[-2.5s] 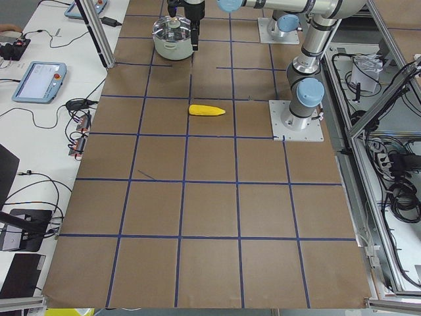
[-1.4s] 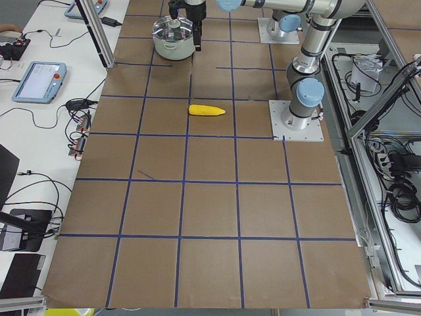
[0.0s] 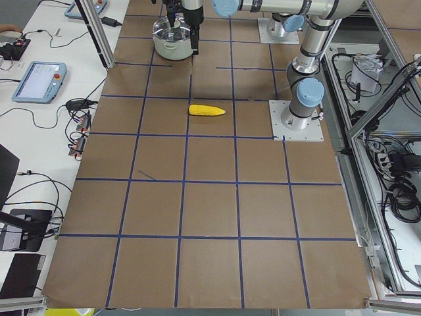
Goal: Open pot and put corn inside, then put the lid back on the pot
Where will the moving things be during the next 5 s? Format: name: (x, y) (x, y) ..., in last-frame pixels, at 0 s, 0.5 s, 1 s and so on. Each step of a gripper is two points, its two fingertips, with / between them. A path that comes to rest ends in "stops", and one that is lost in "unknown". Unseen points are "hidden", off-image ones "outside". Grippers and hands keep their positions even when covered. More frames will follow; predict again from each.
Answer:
yellow corn cob: (207, 111) (207, 111) (207, 111) (207, 111) (207, 111) (207, 111) (205, 106) (200, 93) (192, 66) (182, 36) (175, 25)
glass pot lid: (174, 28) (174, 28) (175, 26) (179, 17) (184, 9) (201, 4) (212, 1) (212, 1) hidden hidden hidden
robot's left gripper: (196, 55)/(197, 41) (196, 58)/(197, 44) (198, 71)/(198, 57) (196, 94)/(196, 79) (196, 104)/(196, 90) (197, 114)/(197, 100) (202, 118)/(202, 106) (199, 105)/(199, 99) (186, 68)/(186, 64) (177, 36)/(178, 33) (170, 28)/(171, 24)
robot's right gripper: (173, 27)/(171, 18) (173, 27)/(172, 19) (174, 26)/(173, 21) (177, 20)/(176, 15) (186, 4)/outside outside outside stops

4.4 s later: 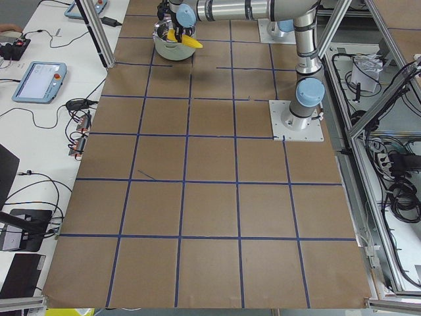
yellow corn cob: (184, 39) (176, 26) (174, 29) (173, 35) stops
glass pot lid: hidden hidden hidden hidden hidden hidden (176, 14) (174, 22) (174, 26) stops
robot's left gripper: (179, 42)/(180, 39) (171, 28)/(172, 25) (167, 31)/(169, 24) (165, 34)/(169, 23) (166, 48)/(170, 36) (182, 58)/(184, 46) (188, 54)/(188, 41) (187, 53)/(188, 39) (187, 53)/(187, 39) (184, 52)/(185, 38) (182, 52)/(183, 38)
robot's right gripper: outside outside outside outside outside outside (177, 12)/(175, 7) (174, 22)/(172, 17) (174, 25)/(173, 20) stops

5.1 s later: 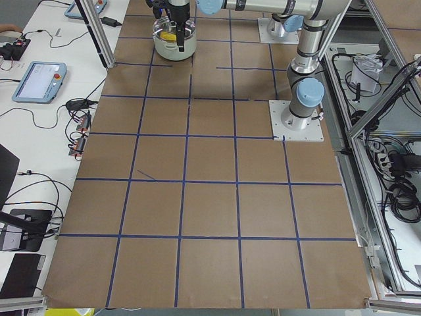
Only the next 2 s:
robot's right gripper: (174, 25)/(173, 20) (174, 26)/(173, 21) (173, 25)/(171, 15) (174, 9)/outside outside

